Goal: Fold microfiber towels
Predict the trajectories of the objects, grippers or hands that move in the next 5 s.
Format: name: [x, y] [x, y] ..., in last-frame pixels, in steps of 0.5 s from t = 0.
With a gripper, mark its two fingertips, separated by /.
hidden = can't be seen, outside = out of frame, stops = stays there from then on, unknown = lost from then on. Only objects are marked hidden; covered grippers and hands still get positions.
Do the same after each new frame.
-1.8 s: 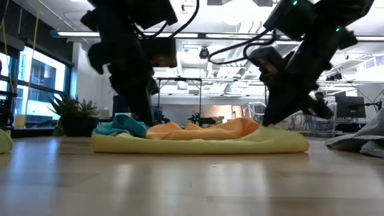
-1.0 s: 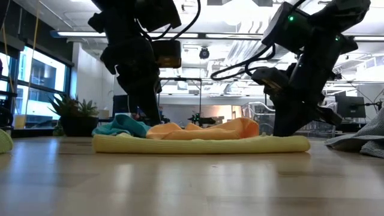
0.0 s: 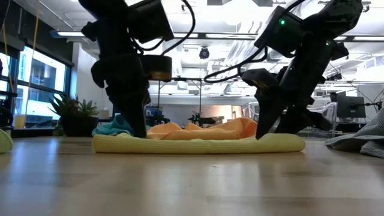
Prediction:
yellow microfiber towel: [200, 144] [218, 144] [222, 143] [222, 143] [222, 143] [222, 143] [224, 143] [226, 143] [220, 138] [218, 129] [215, 125]
robot's left gripper: [144, 137]/[144, 137] [150, 136]/[150, 136] [165, 129]/[165, 129] [166, 129]/[166, 129] [171, 138]/[171, 138] [171, 148]/[171, 148] [174, 148]/[174, 148] [179, 146]/[179, 146] [169, 154]/[169, 154] [178, 149]/[178, 149] [184, 144]/[184, 144]
robot's right gripper: [265, 151]/[277, 157] [283, 139]/[283, 140] [282, 139]/[282, 139] [282, 139]/[282, 139] [281, 138]/[281, 138] [281, 138]/[281, 138] [281, 138]/[281, 138] [280, 138]/[280, 138] [255, 109]/[255, 110] [230, 85]/[230, 85] [213, 88]/[213, 88]

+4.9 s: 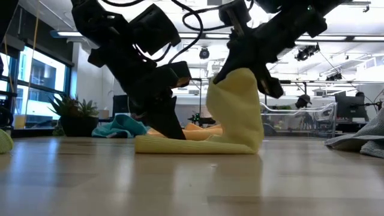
yellow microfiber towel: [216, 125] [211, 126] [200, 128] [184, 133] [174, 135] [170, 134] [169, 134] [168, 134] [168, 134] [168, 134] [126, 134]
robot's left gripper: [186, 145]/[186, 145] [169, 120]/[169, 120] [129, 148]/[129, 148] [131, 147]/[131, 147] [123, 119]/[123, 119] [120, 100]/[120, 100] [124, 94]/[124, 94] [154, 94]/[154, 94] [152, 14]/[152, 14] outside outside
robot's right gripper: [215, 86]/[215, 86] [210, 86]/[211, 86] [184, 92]/[185, 93] [149, 110]/[149, 110] [149, 114]/[152, 118] [171, 85]/[181, 99] [209, 109]/[209, 109] [210, 120]/[210, 120] [188, 117]/[188, 117] [175, 123]/[175, 123] [158, 150]/[158, 150]

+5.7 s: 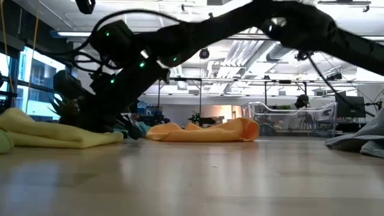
gray microfiber towel: [371, 138] [371, 138] [371, 138] [371, 138] [371, 138] [371, 138] [371, 138] [366, 137] [327, 128] [270, 119] [255, 116]
robot's left gripper: outside outside outside outside outside outside outside outside outside [177, 36]/[177, 35] [203, 77]/[204, 67]
robot's right gripper: [73, 141]/[73, 141] [89, 102]/[89, 102] [169, 98]/[169, 98] [257, 79]/[257, 79] [360, 105]/[360, 105] [344, 121]/[356, 119] [340, 139]/[358, 138] [343, 140]/[348, 140] [283, 112]/[283, 112] [242, 79]/[242, 79] [227, 67]/[227, 67]

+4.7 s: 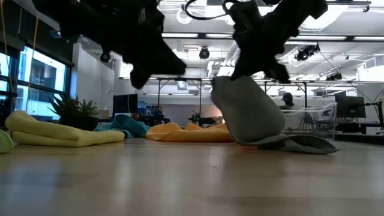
gray microfiber towel: [260, 119] [252, 113] [249, 105] [222, 98] [201, 92] [200, 94] [198, 94] [198, 94] [198, 94] [194, 94] [193, 94]
robot's left gripper: [186, 74]/[187, 70] [207, 60]/[210, 52] [189, 37]/[187, 47] [193, 18]/[195, 24] [184, 2]/[186, 4] [186, 12]/[189, 17] [177, 12]/[177, 19] outside [184, 5]/[186, 4] [188, 1]/outside [187, 8]/[190, 6]
robot's right gripper: [231, 81]/[231, 81] [225, 61]/[225, 61] [213, 26]/[213, 26] [204, 5]/[204, 5] [203, 9]/[203, 9] stops

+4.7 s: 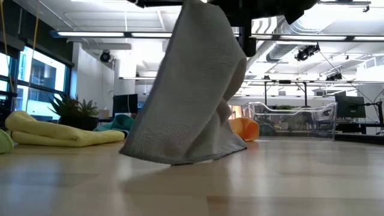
gray microfiber towel: [192, 94] [194, 94] [197, 92] [191, 102] [183, 117] [175, 135] [172, 142] [172, 142] [172, 142] [172, 142] [171, 127]
robot's left gripper: [188, 3]/outside [189, 5]/[191, 4] [190, 3]/[191, 2] [179, 12]/[179, 12] [135, 60]/[135, 60] [128, 122]/[128, 122] [132, 112]/[132, 112] [132, 110]/[132, 110] [134, 109]/[134, 109] [134, 109]/[134, 109] [131, 88]/[131, 88]
robot's right gripper: [204, 8]/[204, 8] [204, 7]/[204, 7] [204, 3]/[204, 3] [203, 4]/[203, 6] [195, 17]/[198, 36] [234, 25]/[228, 49] [189, 70]/[185, 82] [102, 144]/[114, 139] [116, 165]/[121, 160] [128, 176]/[129, 173] [180, 99]/[180, 99]

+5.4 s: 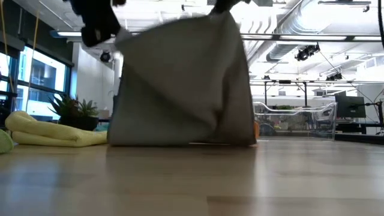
gray microfiber towel: [183, 85] [205, 65] [220, 37] [214, 50] [209, 70] [217, 80] [216, 92] [217, 102] [222, 106] [228, 111] [231, 114]
robot's left gripper: [123, 35]/[123, 35] outside outside outside [149, 1]/[149, 1] [164, 22]/[164, 22] [142, 44]/[142, 44] [91, 75]/[91, 75] [27, 103]/[27, 103] [81, 50]/[81, 50] [139, 96]/[139, 96]
robot's right gripper: [219, 13]/[219, 13] outside outside outside [275, 22]/[275, 22] [272, 27]/[272, 27] [289, 39]/[289, 39] [310, 80]/[310, 80] [370, 82]/[370, 82] [347, 53]/[347, 53] [303, 93]/[303, 93]

